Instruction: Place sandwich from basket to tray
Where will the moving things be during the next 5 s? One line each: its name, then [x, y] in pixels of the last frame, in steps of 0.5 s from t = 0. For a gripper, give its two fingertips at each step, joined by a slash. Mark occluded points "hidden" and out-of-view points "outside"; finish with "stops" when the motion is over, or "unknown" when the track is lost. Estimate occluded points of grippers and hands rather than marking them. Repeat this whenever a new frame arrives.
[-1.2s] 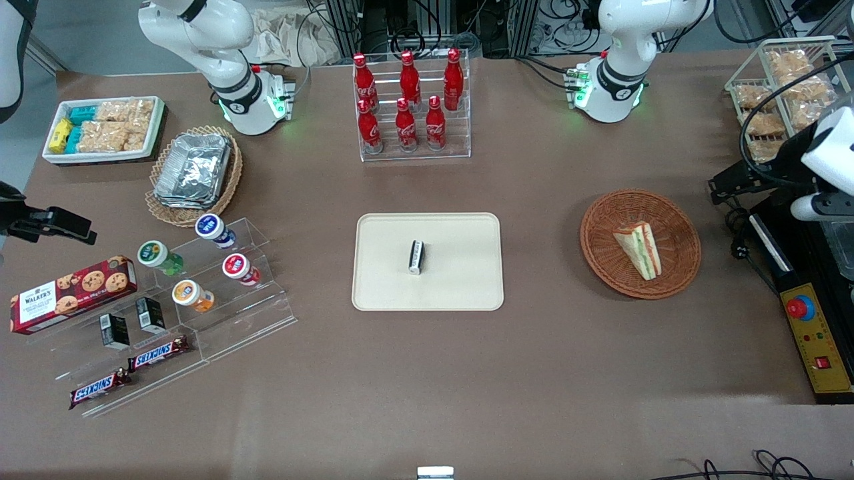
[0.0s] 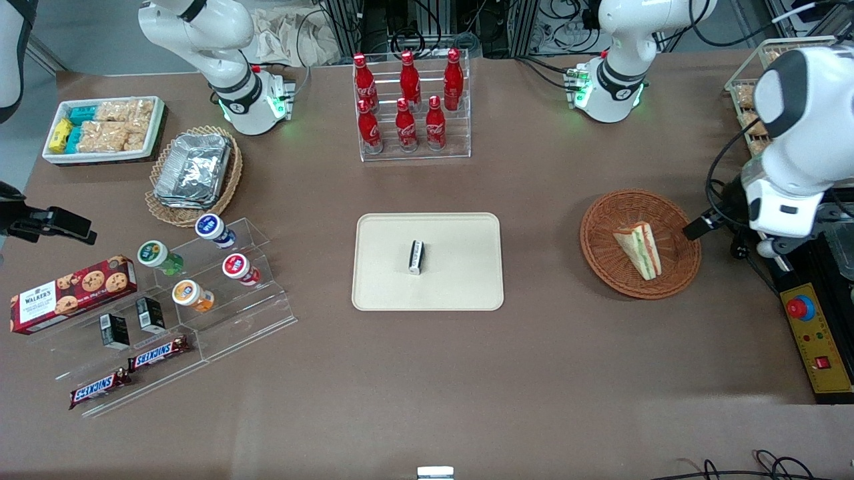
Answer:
wrapped triangular sandwich: [640, 249] [640, 249] [640, 249] [640, 249] [640, 249] [640, 251] [643, 245] [648, 227] [620, 213] [537, 234] [507, 253]
gripper: [689, 236]/[724, 213] [661, 236]/[693, 215] [638, 242]/[669, 224] [624, 242]/[655, 228] [622, 249]/[653, 237] [622, 254]/[644, 245] [631, 249]/[642, 245] [641, 218]/[652, 215] [620, 193]/[633, 193] [531, 210]/[542, 212] [481, 248]/[491, 249]

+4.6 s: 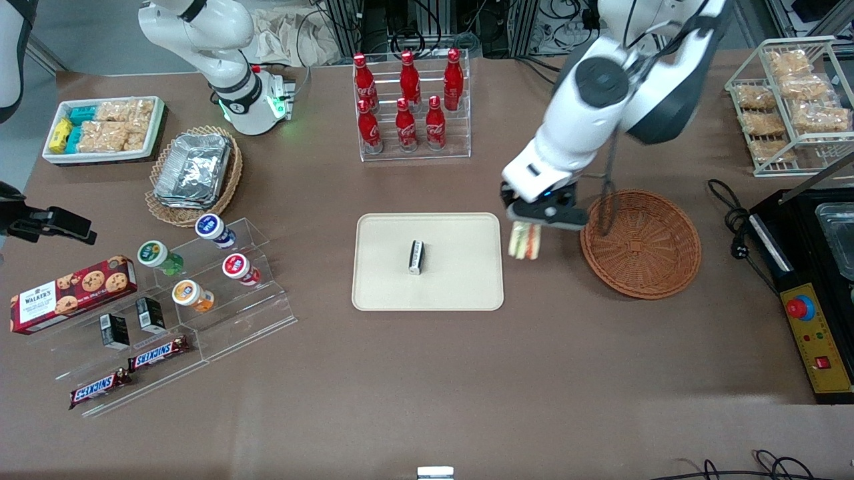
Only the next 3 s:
wrapped triangular sandwich: [524, 239] [505, 255] [486, 271] stops
gripper: [520, 216]/[531, 217] [480, 250]/[490, 252] [479, 258]/[489, 259] [472, 265]/[494, 265] [474, 259]/[512, 257] [547, 254]/[594, 253] [662, 232]/[719, 231]

